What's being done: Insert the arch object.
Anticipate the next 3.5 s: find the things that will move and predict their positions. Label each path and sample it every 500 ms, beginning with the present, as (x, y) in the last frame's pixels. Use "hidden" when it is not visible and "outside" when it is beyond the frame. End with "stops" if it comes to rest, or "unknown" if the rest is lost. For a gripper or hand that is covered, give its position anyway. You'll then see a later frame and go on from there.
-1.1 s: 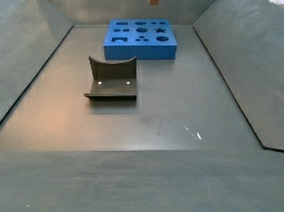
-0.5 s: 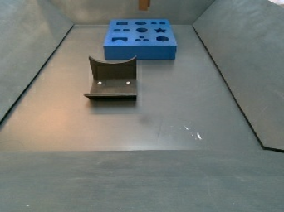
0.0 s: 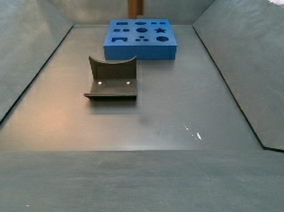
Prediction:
brown arch peg: (135, 8) (129, 13) (126, 15) (122, 16) (120, 17) (119, 18) (119, 19) (118, 20)

